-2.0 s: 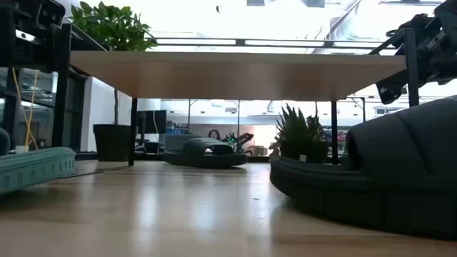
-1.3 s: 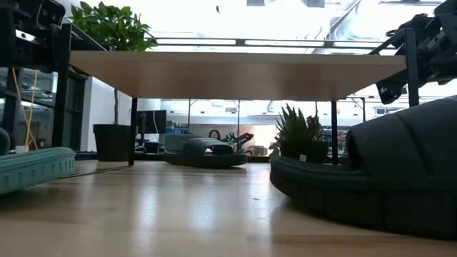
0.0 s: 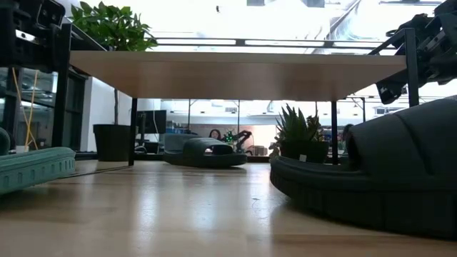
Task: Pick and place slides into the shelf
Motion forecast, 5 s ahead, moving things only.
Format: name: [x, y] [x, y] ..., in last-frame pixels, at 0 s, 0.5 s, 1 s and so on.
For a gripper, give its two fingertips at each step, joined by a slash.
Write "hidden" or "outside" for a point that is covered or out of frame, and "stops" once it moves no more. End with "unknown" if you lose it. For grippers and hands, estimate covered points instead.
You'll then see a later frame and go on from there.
left gripper: [99, 63]/[104, 63] [99, 63]/[104, 63] [99, 63]/[104, 63] [99, 63]/[104, 63] [99, 63]/[104, 63] [99, 63]/[104, 63] [98, 62]/[104, 62] [97, 60]/[103, 60] [90, 41]/[98, 40] [83, 14]/[92, 11] [88, 8]/[96, 6]
right gripper: [366, 66]/[384, 100] [366, 66]/[384, 100] [366, 66]/[384, 100] [366, 66]/[384, 100] [368, 64]/[390, 101] [377, 41]/[398, 71] [399, 7]/[404, 21] [401, 7]/[405, 18] [402, 7]/[406, 16] [398, 11]/[402, 18] [388, 20]/[393, 23]

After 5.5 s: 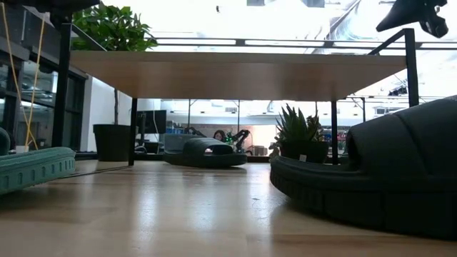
right gripper: [377, 30]/[383, 29] [380, 39]/[386, 40] [368, 59]/[377, 61] [360, 73]/[393, 76] [360, 101]/[375, 106] [367, 124]/[378, 126] [367, 140]/[381, 140] [360, 146]/[375, 146] [363, 147]/[378, 146] [368, 144]/[384, 143] [369, 141]/[384, 140]

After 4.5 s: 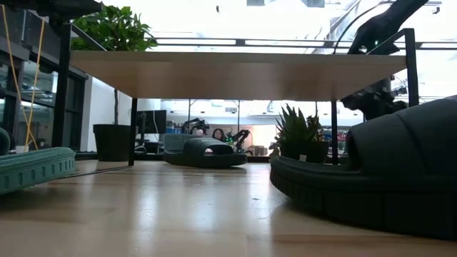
right gripper: [368, 144]/[384, 143] [368, 141]/[384, 140] [371, 137]/[386, 136] [372, 137]/[387, 136] [373, 139]/[388, 138] [371, 142]/[387, 141] [367, 145]/[384, 144] [364, 149]/[381, 147] [366, 150]/[379, 148] [368, 149]/[376, 148] [370, 146]/[376, 145]

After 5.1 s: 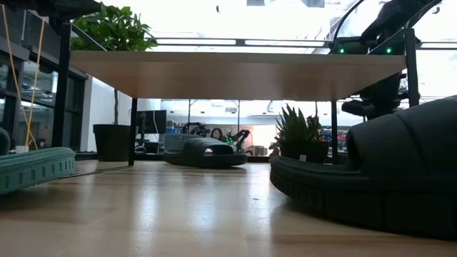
green slide sandal: [364, 151] [359, 140] [351, 124] [344, 107] [333, 87] hidden [306, 66] [298, 51] [292, 38] [286, 30] [287, 28]
right gripper: [370, 145]/[376, 144] [366, 132]/[372, 132] [358, 116]/[363, 116] [351, 98]/[356, 98] [338, 80]/[344, 80] [326, 70]/[331, 70] [314, 59]/[320, 59] [306, 44]/[311, 45] [300, 31]/[305, 32] [291, 23]/[297, 24] [289, 21]/[295, 22]

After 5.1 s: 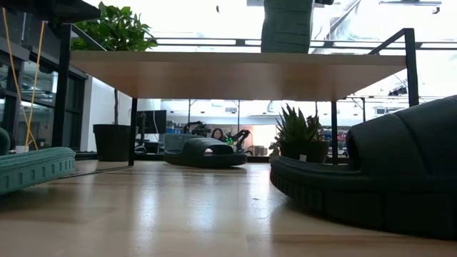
green slide sandal: [287, 28] [299, 28] [310, 29] [331, 34] [337, 34] [345, 36] [352, 38] [356, 39] [359, 40] stops
wooden shelf with black frame: [236, 83] [236, 83] [236, 83] [236, 83] [236, 83] [240, 83] [243, 83] [245, 83] stops
right gripper: [289, 21]/[295, 21] [297, 22]/[303, 23] [304, 26]/[310, 26] [317, 34]/[323, 34] [321, 36]/[327, 36] [326, 38]/[332, 38] [330, 40]/[336, 40] [330, 41]/[338, 40] [329, 41]/[340, 39] [326, 34]/[337, 32] [319, 17]/[328, 15]

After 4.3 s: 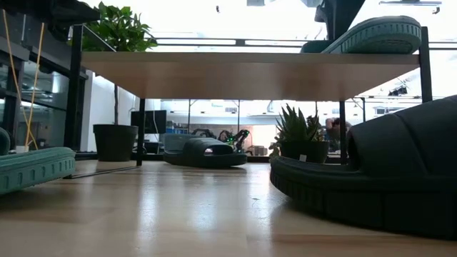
left gripper: [94, 18]/[101, 15] [94, 18]/[101, 15] [94, 18]/[101, 15] [79, 18]/[92, 12] [39, 22]/[67, 6] [6, 28]/[31, 9] [3, 19]/[16, 13] outside outside outside outside
right gripper: [328, 41]/[341, 39] [322, 24]/[332, 22] [315, 7]/[322, 5] [318, 4]/[323, 2] [325, 8]/[330, 7] [331, 11]/[336, 9] [328, 6]/[333, 5] outside outside outside outside

